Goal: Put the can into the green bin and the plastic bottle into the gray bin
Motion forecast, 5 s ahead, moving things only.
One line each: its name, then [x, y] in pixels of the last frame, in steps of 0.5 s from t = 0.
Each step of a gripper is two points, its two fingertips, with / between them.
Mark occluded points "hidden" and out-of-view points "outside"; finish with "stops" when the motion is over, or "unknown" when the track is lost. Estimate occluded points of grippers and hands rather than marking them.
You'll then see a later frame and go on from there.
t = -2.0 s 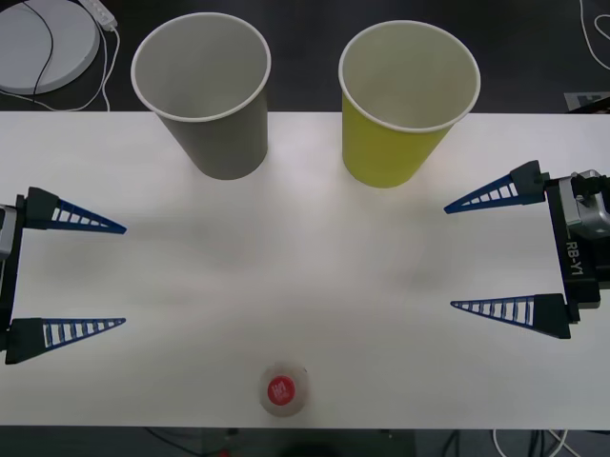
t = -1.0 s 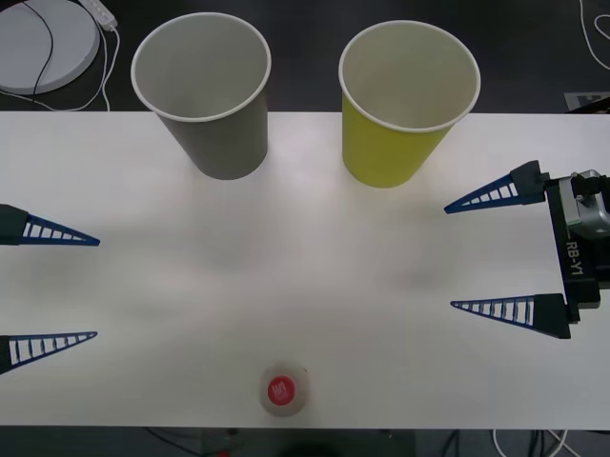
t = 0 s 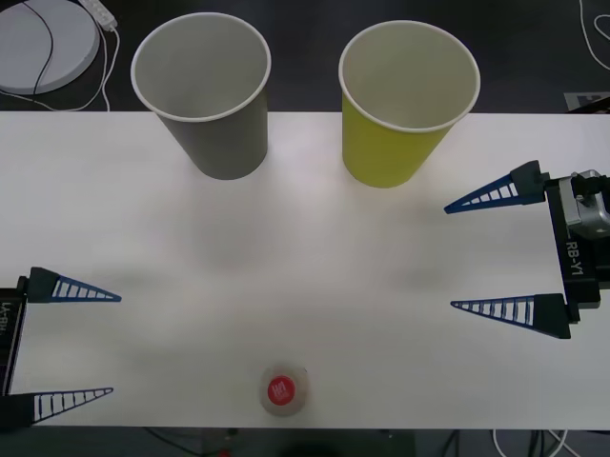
robot's left gripper: [109, 387]/[119, 303] [161, 398]/[163, 318] [196, 420]/[196, 340] [215, 431]/[215, 352] [239, 436]/[239, 357] [264, 434]/[261, 355] [291, 426]/[284, 347] [310, 426]/[302, 347] [319, 426]/[311, 350] [316, 398]/[314, 377] [316, 395]/[313, 376]

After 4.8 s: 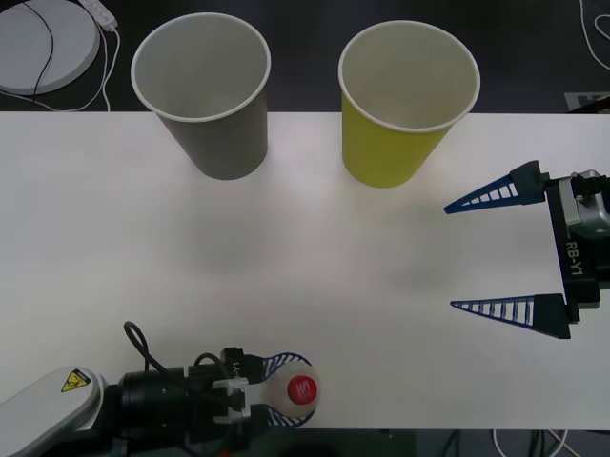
plastic bottle with red cap: [293, 388] [285, 382] [266, 367] [222, 327] [177, 284] [129, 259] [80, 235] [51, 212] [21, 189] [8, 165] [2, 137]
robot's left gripper: [316, 397]/[314, 378] [309, 391]/[307, 371] [291, 374]/[288, 354] [249, 331]/[244, 313] [206, 287]/[199, 271] [160, 256]/[150, 243] [109, 229]/[98, 216] [65, 214]/[55, 202] [48, 182]/[37, 169] [26, 162]/[16, 150] [2, 138]/outside

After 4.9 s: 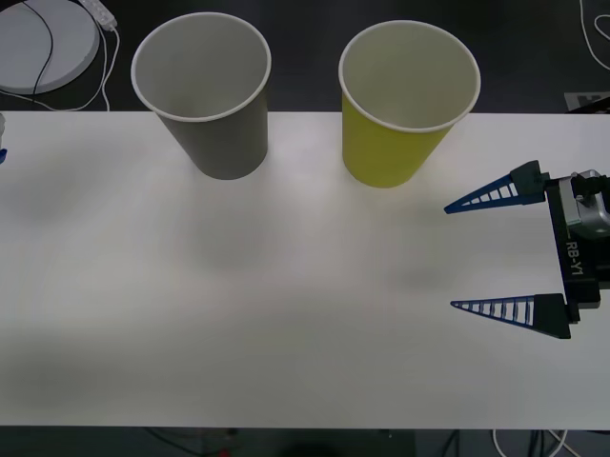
plastic bottle with red cap: [1, 148] [3, 108] [5, 68] [19, 46] [41, 30] [70, 18] [103, 12] [141, 9] [172, 9] [191, 36] [221, 93]
robot's left gripper: [5, 147]/outside outside [9, 79]/[1, 66] [53, 45]/[45, 32] [78, 29]/[71, 15] [108, 14]/[102, 0] [150, 4]/outside outside [219, 0]/outside [231, 14]/outside [240, 24]/outside

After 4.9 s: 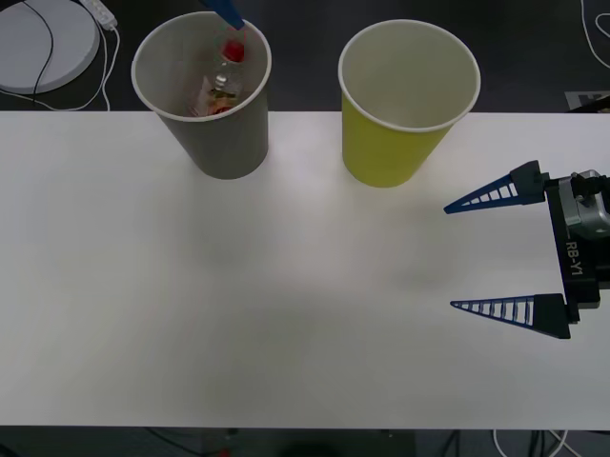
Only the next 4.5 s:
plastic bottle with red cap: [218, 91] [227, 97] stops
robot's left gripper: [239, 24]/outside [241, 25]/outside [233, 37]/outside [181, 60]/[160, 7] [132, 87]/[116, 30] [109, 119]/[95, 60] [83, 177]/[78, 110] [76, 233]/[75, 159] [75, 287]/[80, 205] [77, 310]/[85, 225]

